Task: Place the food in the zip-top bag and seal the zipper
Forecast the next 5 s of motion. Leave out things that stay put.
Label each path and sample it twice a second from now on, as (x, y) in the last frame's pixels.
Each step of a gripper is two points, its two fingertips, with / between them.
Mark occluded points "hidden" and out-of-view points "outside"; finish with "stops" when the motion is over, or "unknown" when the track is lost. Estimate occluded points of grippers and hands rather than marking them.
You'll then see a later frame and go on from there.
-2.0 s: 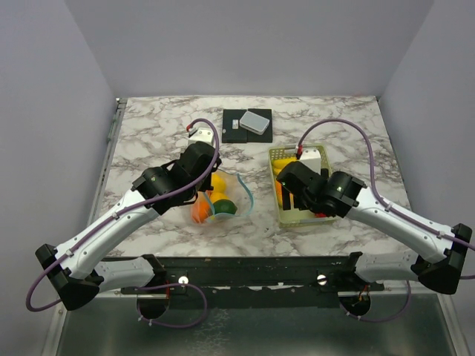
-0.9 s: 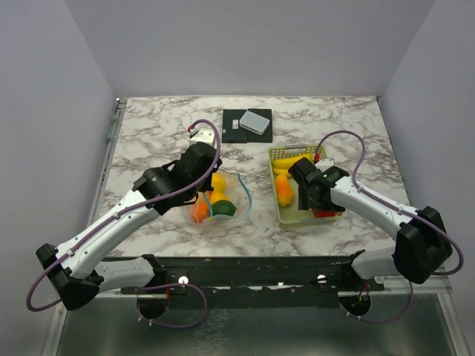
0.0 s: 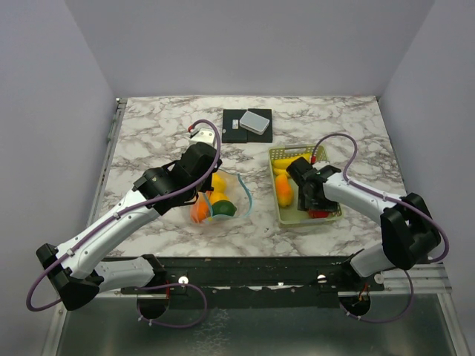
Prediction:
red apple: (318, 209) (312, 195) (296, 179) (272, 174) (242, 184) (227, 189) (223, 192) (213, 190) stops
robot's right gripper: (310, 209)/(329, 210) (304, 192)/(324, 194) (289, 177)/(308, 179) (264, 176)/(280, 173) (235, 190)/(250, 183) (218, 194)/(235, 186) (212, 193)/(235, 184) (214, 190)/(237, 182) (233, 180)/(254, 174) (262, 185)/(284, 182) (284, 187)/(306, 187)

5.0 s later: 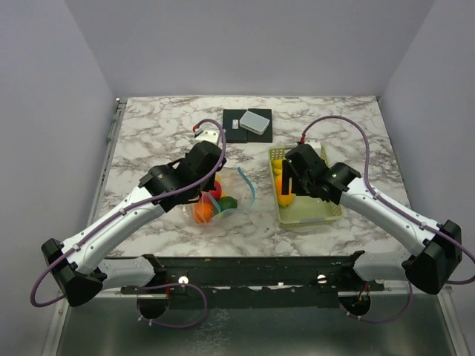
yellow-orange mango: (284, 191) (284, 191) (284, 191) (286, 190) (289, 188) (285, 177) (264, 179) (247, 190) (235, 202) (228, 197) (226, 194)
robot's right gripper: (284, 187)/(306, 187) (282, 186)/(302, 187) (278, 188)/(297, 189) (279, 190)/(295, 191) (283, 189)/(297, 190) (281, 174)/(295, 174) (260, 182)/(272, 178) (244, 195)/(254, 187) (232, 207)/(242, 198) (221, 201)/(233, 194) (218, 195)/(232, 192)

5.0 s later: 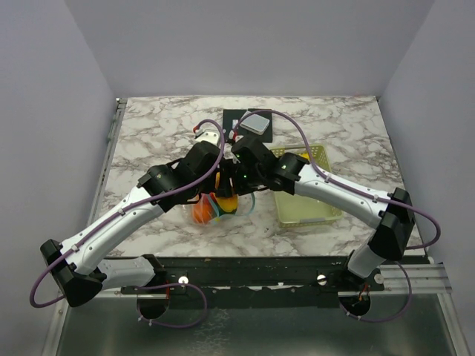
robot's right gripper: (218, 195)/(232, 191) (221, 194)/(241, 192) (222, 188)/(246, 185) (238, 181)/(262, 178) (265, 171)/(290, 168) (288, 159)/(310, 160) (297, 155)/(317, 161) (299, 153)/(314, 164) (303, 154)/(315, 166) (305, 159)/(313, 167) (309, 164)/(314, 168)

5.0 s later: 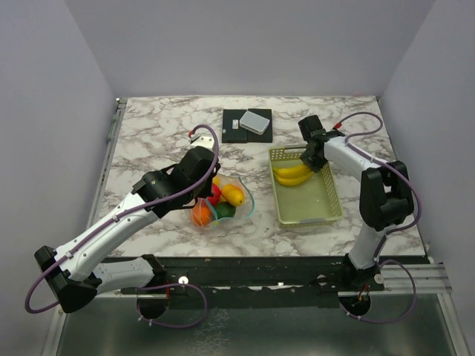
clear zip-top bag: (220, 200) (220, 200) (220, 200) (221, 200) (224, 204) (228, 207) (234, 210) (236, 213) (235, 214) (240, 214) (240, 214)
red apple: (212, 194) (212, 194) (212, 194) (213, 194) (217, 197) (223, 202) (228, 206) (230, 210) (229, 211) (237, 204) (237, 204)
yellow-orange mango: (232, 194) (232, 194) (232, 194) (233, 194) (238, 199) (244, 205) (249, 207) (252, 210) (251, 214) (258, 213) (257, 214)
yellow banana bunch: (294, 174) (290, 169) (285, 165) (276, 166) (263, 179) (254, 191) (248, 200) (243, 208) (240, 212) (241, 214) (241, 216)
orange fruit: (202, 214) (202, 214) (202, 214) (202, 215) (205, 216) (210, 220) (216, 224) (218, 227) (215, 228) (222, 224) (220, 223)
green avocado: (224, 210) (225, 210) (225, 209) (226, 210) (229, 215) (234, 222) (240, 226) (243, 230) (240, 233) (248, 232) (246, 232)
yellow lemon: (212, 182) (212, 182) (212, 182) (213, 182) (219, 186) (227, 190) (232, 192) (234, 194) (233, 196) (243, 194) (242, 194)
robot's left gripper: (208, 183)/(208, 183) (209, 183)/(209, 183) (209, 182)/(209, 182) (210, 182)/(210, 182) (213, 182)/(213, 182) (221, 183)/(221, 183) (228, 187)/(228, 187) (230, 192)/(230, 192) (230, 193)/(230, 193) (238, 191)/(238, 191) (238, 191)/(238, 191)
robot's right gripper: (309, 164)/(314, 168) (317, 152)/(323, 156) (300, 144)/(307, 145) (276, 148)/(282, 145) (261, 161)/(265, 153) (249, 183)/(251, 173) (243, 203)/(243, 192) (238, 208)/(236, 198) (236, 211)/(235, 201) (238, 213)/(236, 193) (245, 208)/(245, 185)

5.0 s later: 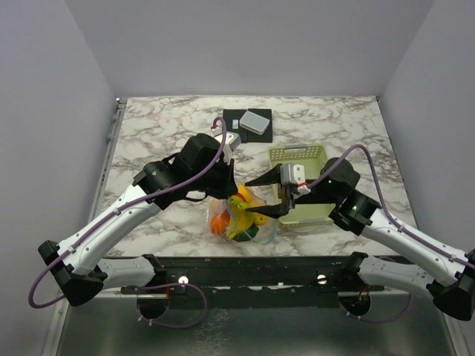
red apple: (237, 204) (237, 203) (237, 202) (237, 202) (236, 203) (235, 204) (234, 205) (234, 207) (233, 210) (231, 212) (227, 214)
yellow-orange mango: (257, 214) (256, 214) (257, 213) (257, 213) (256, 215) (255, 216) (254, 218) (252, 219) (249, 220) (246, 222) (244, 223)
yellow banana bunch: (241, 216) (240, 217) (242, 215) (242, 215) (239, 215) (237, 215) (235, 215) (235, 215) (236, 209) stops
orange fruit: (220, 222) (219, 221) (220, 221) (219, 221) (218, 222) (217, 224) (216, 225) (217, 220) (217, 210) (216, 207) (213, 213)
green avocado: (246, 232) (243, 232) (245, 231) (244, 231) (243, 232) (242, 233) (240, 234) (237, 232) (232, 227) (228, 226) (227, 231)
yellow lemon: (242, 194) (241, 194) (242, 193) (241, 193) (241, 194) (241, 196) (240, 197) (248, 199) (259, 199) (262, 199) (255, 199)
robot's right gripper: (246, 208)/(245, 185) (250, 199)/(252, 183) (250, 196)/(255, 188) (241, 198)/(248, 191) (245, 202)/(250, 197) (251, 197)/(255, 193) (249, 209)/(250, 203) (249, 220)/(249, 214) (249, 214)/(250, 208) (252, 208)/(254, 202) (249, 212)/(251, 206)

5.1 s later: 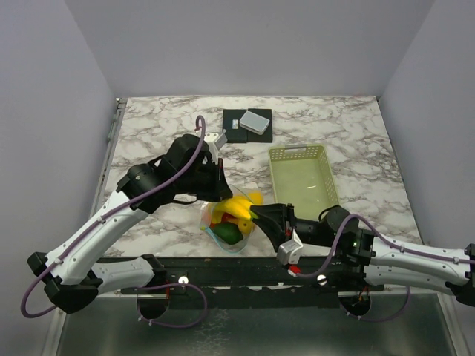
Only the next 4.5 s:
clear zip-top bag: (230, 217) (228, 217) (229, 210) (231, 204) (227, 205) (226, 208) (229, 208) (231, 207) (232, 204) (233, 203)
red apple: (226, 214) (223, 214) (233, 198) (241, 186) (239, 188) (237, 195) (236, 199) (237, 196) (237, 193) (237, 192)
yellow-orange mango: (243, 223) (242, 222) (240, 213) (240, 206) (240, 211) (242, 214) (244, 212) (248, 210) (250, 206) (250, 204)
yellow banana bunch: (234, 208) (234, 208) (234, 207) (236, 205) (236, 204) (236, 208) (236, 214) (238, 218) (241, 215) (242, 214)
orange fruit: (212, 214) (210, 214) (211, 205) (212, 198) (210, 203) (210, 211) (211, 214) (212, 214) stops
green avocado: (227, 232) (227, 232) (225, 224) (225, 216) (225, 221) (227, 226) (228, 227) (229, 226) stops
yellow lemon: (254, 199) (250, 199) (251, 192) (252, 183) (249, 185) (247, 191) (247, 192) (246, 189) stops
yellow lemon: hidden hidden hidden (229, 179) hidden hidden (218, 200) (218, 198) stops
robot's left gripper: (233, 195)/(233, 195) (231, 194)/(231, 194) (232, 193)/(232, 193) (234, 193)/(234, 193) (234, 193)/(234, 193) (234, 192)/(234, 192) (234, 191)/(234, 191) (236, 186)/(236, 186) (237, 182)/(237, 182) (236, 181)/(236, 181)
robot's right gripper: (249, 213)/(250, 208) (247, 214)/(248, 209) (242, 216)/(242, 213) (243, 208)/(244, 206) (243, 209)/(244, 206) (239, 211)/(243, 198) (242, 220)/(247, 202) (253, 213)/(270, 189) (261, 218)/(274, 212) (270, 223)/(277, 221)

